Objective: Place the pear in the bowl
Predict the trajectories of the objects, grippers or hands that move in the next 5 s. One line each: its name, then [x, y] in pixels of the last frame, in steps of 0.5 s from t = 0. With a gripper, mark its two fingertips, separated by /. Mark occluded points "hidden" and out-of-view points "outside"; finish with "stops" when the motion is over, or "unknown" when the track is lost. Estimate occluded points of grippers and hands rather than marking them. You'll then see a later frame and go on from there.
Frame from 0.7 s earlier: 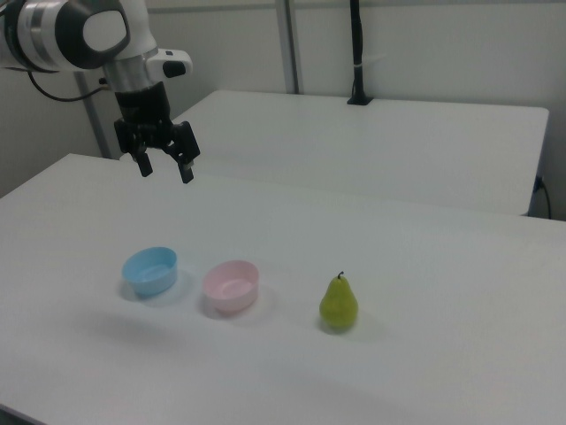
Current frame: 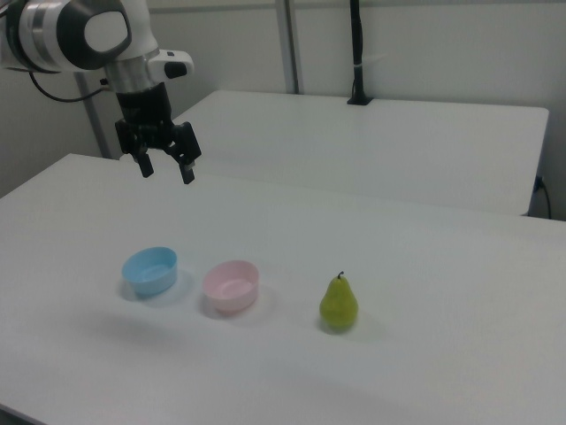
green pear: [339, 304] [339, 304] [339, 304] [339, 304] [339, 304] [333, 288] [322, 272] [257, 258] [233, 261] [228, 273] [229, 277]
gripper: [190, 181]/[153, 175] [232, 185]/[190, 181] [305, 223]/[260, 218] [356, 277]/[311, 272] [366, 299]/[322, 294] [361, 306]/[331, 303] [338, 274]/[308, 272] [268, 256]/[242, 253] [237, 266]/[213, 263] [240, 274]/[217, 271] [247, 269]/[213, 264]

